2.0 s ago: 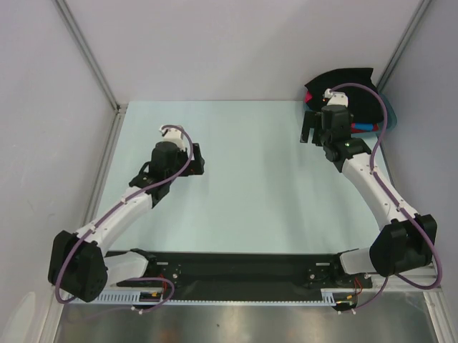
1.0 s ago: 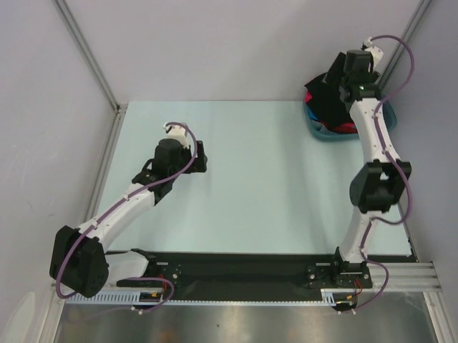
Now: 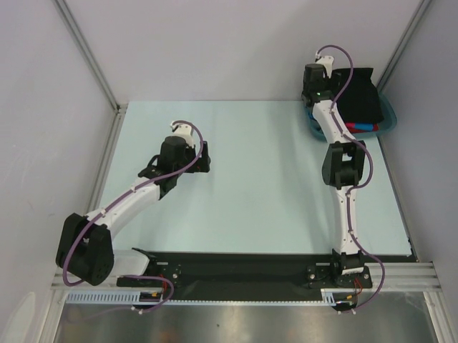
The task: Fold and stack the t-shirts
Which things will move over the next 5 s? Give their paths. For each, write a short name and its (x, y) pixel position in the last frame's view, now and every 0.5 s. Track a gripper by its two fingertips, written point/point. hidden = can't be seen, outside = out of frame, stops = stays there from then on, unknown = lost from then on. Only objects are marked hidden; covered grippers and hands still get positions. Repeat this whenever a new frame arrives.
black t-shirt with blue star print: (346, 97) (346, 97) (346, 97) (346, 97) (344, 97) (330, 98) (282, 106) (219, 158) (269, 194) (281, 207) (281, 207)
robot's left gripper: (186, 158)/(209, 159) (187, 158)/(210, 160) (187, 159)/(210, 160) (188, 159)/(210, 161) (188, 160)/(211, 161) (190, 160)/(212, 162) (187, 163)/(210, 163) (166, 163)/(190, 157) (165, 167)/(189, 160) (196, 173)/(217, 172) (233, 186)/(252, 188)
robot's right gripper: (316, 90)/(335, 93) (315, 101)/(334, 103) (306, 105)/(325, 104) (319, 102)/(331, 102) (331, 107)/(331, 107) (323, 75)/(323, 75) (285, 74)/(285, 74) (234, 109)/(234, 109) (304, 159)/(304, 159) (332, 170)/(332, 170) (325, 172)/(325, 172)

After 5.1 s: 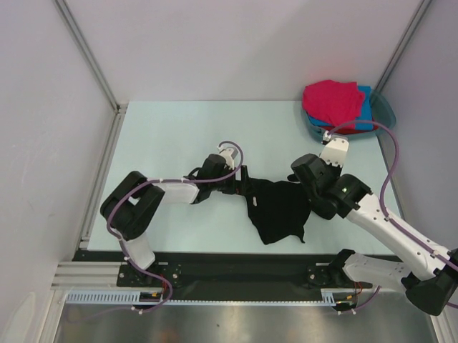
black t-shirt with blue star print: (281, 207) (281, 207) (274, 199) (240, 208) (218, 216) (214, 216) stops
robot's left gripper: (237, 186)/(254, 188) (247, 191)/(247, 191) (235, 174)/(235, 174) (191, 176)/(191, 176) (164, 186)/(164, 186) (161, 183)/(161, 183) (162, 181)/(162, 181) (170, 181)/(170, 181) stops
robot's right gripper: (324, 172)/(324, 172) (327, 171)/(327, 171) (327, 172)/(327, 172) (302, 195)/(302, 195) (289, 211)/(315, 213) (254, 206)/(275, 203) (234, 202)/(254, 196) (234, 197)/(240, 195) (248, 186)/(248, 186) (282, 198)/(282, 198) (262, 198)/(279, 196)

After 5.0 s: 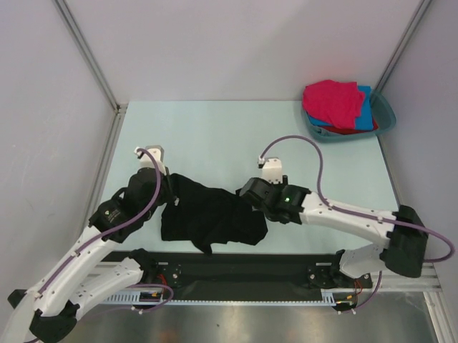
black t-shirt with blue star print: (211, 214) (211, 214) (211, 214) (211, 214) (216, 214) (221, 214) (224, 213) (220, 215) stops
robot's left gripper: (171, 181)/(171, 181) (171, 182)/(171, 182) (171, 182)/(171, 182) (172, 182)/(172, 182) (172, 182)/(172, 182) (172, 182)/(172, 182) (171, 182)/(171, 182) (140, 179)/(166, 175) (179, 187)/(198, 186) (188, 214)/(203, 209) (184, 232)/(199, 227)
robot's right gripper: (260, 198)/(277, 196) (234, 184)/(250, 181) (237, 186)/(253, 183) (252, 191)/(255, 191) (271, 182)/(271, 182) (302, 219)/(304, 219) (292, 210)/(305, 214) (276, 195)/(297, 198) (269, 193)/(291, 195) (267, 191)/(288, 192) (266, 190)/(287, 191)

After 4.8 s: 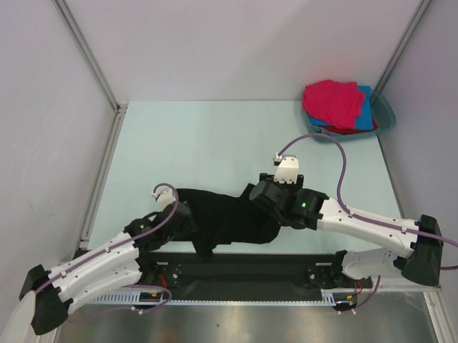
robot's left gripper: (184, 228)/(198, 223) (183, 237)/(193, 233) (190, 235)/(195, 233) (195, 233)/(195, 233) (192, 196)/(192, 196) (163, 162)/(163, 162) (150, 150)/(150, 150) (151, 150)/(151, 150) (152, 148)/(152, 148) stops
robot's right gripper: (265, 190)/(287, 191) (267, 192)/(288, 192) (269, 193)/(290, 194) (270, 193)/(291, 195) (272, 192)/(293, 194) (274, 196)/(293, 197) (291, 213)/(291, 213) (306, 215)/(316, 220) (277, 181)/(293, 184) (246, 169)/(259, 169) (244, 176)/(254, 176)

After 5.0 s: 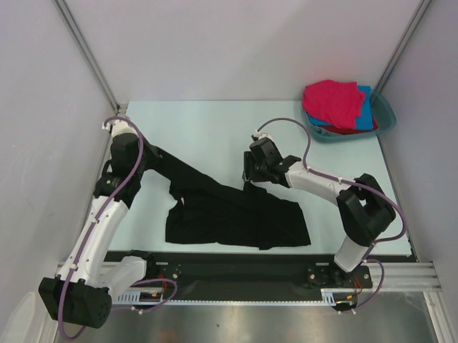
black t-shirt with blue star print: (223, 211) (223, 211) (223, 211) (224, 209) (225, 208) (219, 216) (224, 228) (226, 222) (230, 202) (224, 183) (218, 175)
robot's left gripper: (154, 147)/(154, 147) (154, 148)/(154, 148) (154, 147)/(154, 147) (143, 144)/(143, 144) (115, 154)/(115, 154) (72, 177)/(72, 177) (26, 223)/(26, 223) (89, 165)/(89, 165) (139, 114)/(139, 114) (145, 95)/(145, 95) (142, 97)/(142, 97)
robot's right gripper: (244, 176)/(254, 176) (246, 179)/(253, 178) (257, 168)/(257, 168) (305, 151)/(305, 151) (341, 170)/(341, 170) (378, 169)/(378, 169) (412, 174)/(412, 174) (368, 155)/(368, 155) (321, 128)/(321, 128) (297, 107)/(297, 107) (293, 102)/(293, 102)

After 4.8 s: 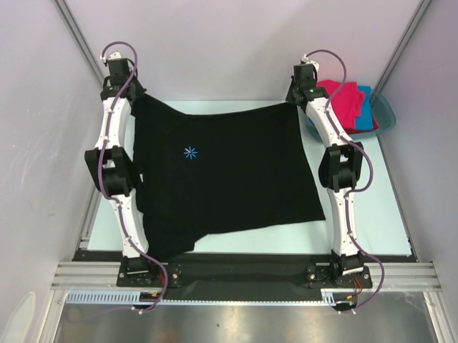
black t-shirt with blue star print: (218, 174) (219, 176) (219, 178) (219, 179) (219, 179) (219, 179) (219, 179) (219, 179) (219, 179) (220, 181) (220, 183)
robot's left gripper: (139, 92)/(139, 92) (147, 101)/(148, 100) (152, 115)/(153, 114) (153, 120)/(155, 119) (153, 123)/(162, 116) (154, 125)/(162, 118) (155, 128)/(162, 122) (159, 122)/(159, 122) (154, 104)/(154, 104) (161, 119)/(161, 119) (155, 146)/(155, 146)
robot's right gripper: (293, 99)/(293, 99) (291, 115)/(291, 115) (292, 124)/(292, 124) (290, 134)/(291, 134) (285, 126)/(289, 127) (284, 123)/(287, 123) (284, 123)/(287, 123) (285, 123)/(287, 123) (284, 129)/(286, 129) (282, 135)/(284, 135) (281, 137)/(282, 138)

